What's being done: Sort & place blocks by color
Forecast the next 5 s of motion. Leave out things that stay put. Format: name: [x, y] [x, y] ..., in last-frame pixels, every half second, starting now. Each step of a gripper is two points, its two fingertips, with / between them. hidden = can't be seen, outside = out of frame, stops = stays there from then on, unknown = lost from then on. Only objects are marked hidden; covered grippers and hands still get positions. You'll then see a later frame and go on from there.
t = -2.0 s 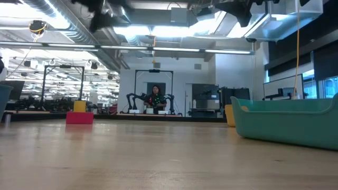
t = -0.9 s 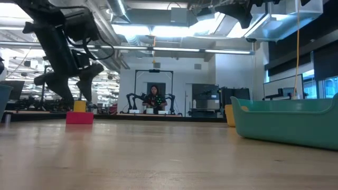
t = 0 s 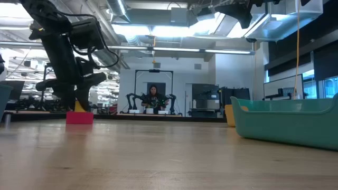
yellow cylinder block: [79, 111] [129, 36] [165, 20] [168, 17] [170, 15] [183, 15] [210, 17] [232, 14] [269, 42] [284, 86] [292, 104]
robot's left gripper: [80, 110]/[86, 109] [130, 37]/[133, 32] [164, 24]/[167, 15] [170, 18]/[173, 9] [171, 17]/[173, 7] [170, 18]/[173, 2] [147, 11]/outside outside outside outside [144, 1]/outside
robot's right gripper: outside/[215, 9] outside/[213, 11] [181, 12]/[185, 22] [167, 12]/[175, 19] [168, 14]/[172, 18] [173, 14]/[177, 17] [209, 14]/[210, 19] outside/[225, 9] [274, 36]/[273, 51] [288, 96]/[290, 105] [280, 102]/[282, 111]

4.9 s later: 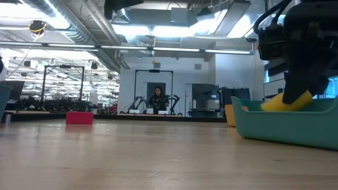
yellow cylinder block: [287, 103] [311, 106] hidden hidden hidden hidden hidden hidden hidden hidden hidden
robot's right gripper: [282, 102]/[284, 111] [287, 103]/[287, 112] [275, 83]/[274, 96] [316, 21]/[299, 52] outside outside outside outside outside outside outside

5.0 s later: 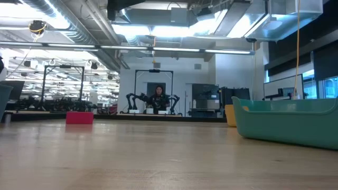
yellow rectangular block: hidden hidden hidden hidden hidden hidden hidden hidden [271, 8] [271, 59] [288, 104]
robot's right gripper: outside outside outside outside outside outside outside outside outside [281, 58]/[282, 61] [295, 94]/[297, 97]

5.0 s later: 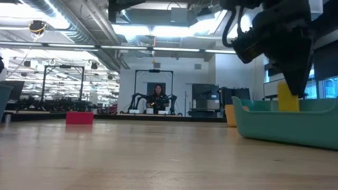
thick red rectangular block: [80, 118] [80, 118] [80, 118] [80, 118] [80, 118] [84, 114] [90, 107] [97, 100] [138, 56] [76, 19] hidden
yellow rectangular block: [288, 104] [279, 110] stops
robot's left gripper: outside outside outside [137, 33]/[140, 18] [78, 89]/[81, 87] [76, 109]/[76, 110] [76, 122]/[74, 125] [93, 105]/[93, 105] [146, 54]/[148, 50] [88, 43]/[81, 34] outside
robot's right gripper: [295, 94]/[297, 97] [292, 75]/[292, 86] [290, 54]/[294, 65] [270, 51]/[279, 66] [270, 52]/[280, 68] [270, 52]/[280, 68] [270, 52]/[280, 68] [269, 51]/[279, 67] [240, 13]/[247, 37] [219, 24]/[227, 49] [220, 27]/[228, 52]

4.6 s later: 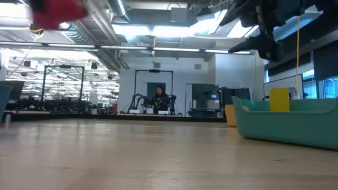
robot's left gripper: [60, 29]/[48, 17] outside outside outside outside [81, 22]/outside outside [144, 0]/outside [144, 1]/outside [144, 3]/outside [144, 3]/outside
robot's right gripper: [219, 26]/[228, 51] [220, 27]/[228, 52] [219, 28]/[227, 53] [219, 29]/[228, 53] [219, 29]/[228, 53] [218, 19]/[224, 45] outside/[214, 10] [224, 16]/[229, 39] [272, 73]/[284, 81] [284, 85]/[301, 90] [296, 122]/[315, 126]

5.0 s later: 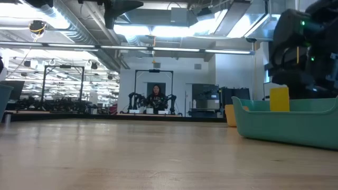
long flat red block: hidden hidden hidden [257, 64] [233, 51] [208, 37] [187, 41] [186, 43] [183, 46] [171, 47] [153, 36]
robot's left gripper: [144, 3]/outside [144, 4]/outside [144, 1]/outside [145, 0]/outside [145, 3]/outside [151, 25]/[155, 4] [173, 47]/[181, 25] [174, 56]/[183, 34] [177, 48]/[179, 43] [176, 45]/[178, 41] [147, 38]/[149, 34]
robot's right gripper: [296, 122]/[315, 126] [302, 128]/[321, 130] [307, 126]/[313, 127] [259, 62]/[262, 67] [232, 46]/[234, 53] [211, 35]/[213, 41] [191, 42]/[193, 46] [190, 43]/[192, 48] [189, 47]/[189, 47] [194, 36]/[195, 40] [217, 41]/[220, 49]

